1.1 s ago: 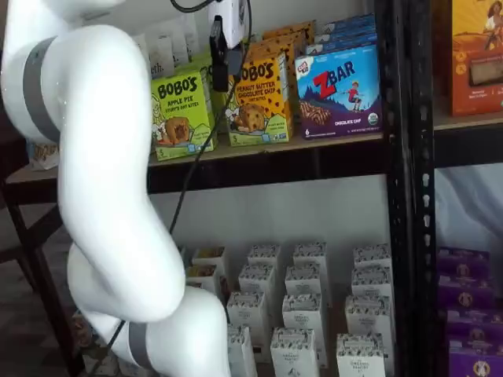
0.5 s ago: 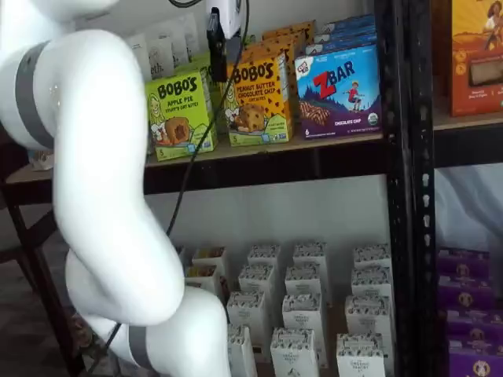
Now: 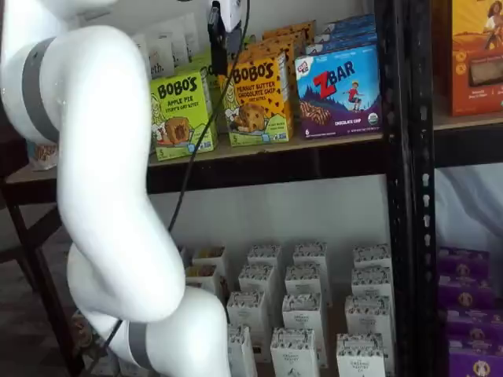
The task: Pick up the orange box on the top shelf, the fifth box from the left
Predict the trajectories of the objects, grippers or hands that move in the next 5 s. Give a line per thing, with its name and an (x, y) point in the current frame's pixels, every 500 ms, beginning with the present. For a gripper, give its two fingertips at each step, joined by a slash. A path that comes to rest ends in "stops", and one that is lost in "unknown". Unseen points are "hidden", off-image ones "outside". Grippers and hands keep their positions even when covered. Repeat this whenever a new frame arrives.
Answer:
gripper: (222, 71)/(235, 52) (229, 63)/(242, 43) (235, 60)/(247, 40) (242, 64)/(253, 47) (242, 75)/(252, 60) (240, 83)/(250, 69) (240, 88)/(251, 74) (241, 91)/(251, 76) stops

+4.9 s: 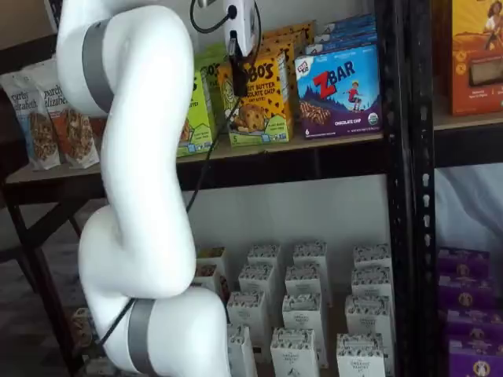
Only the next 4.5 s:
orange Bobo's peanut butter chocolate chip box: (256, 99) (256, 99) (256, 99) (256, 99) (255, 98) (254, 97) (250, 88) (246, 80) (238, 80) (230, 83)
gripper: (243, 91)/(250, 80) (243, 91)/(251, 79) (244, 91)/(250, 83) (244, 90)/(250, 81) (244, 87)/(249, 78) (244, 86)/(249, 79) (245, 78)/(249, 71) (234, 67)/(239, 61) (229, 59)/(234, 54) (217, 67)/(223, 61)

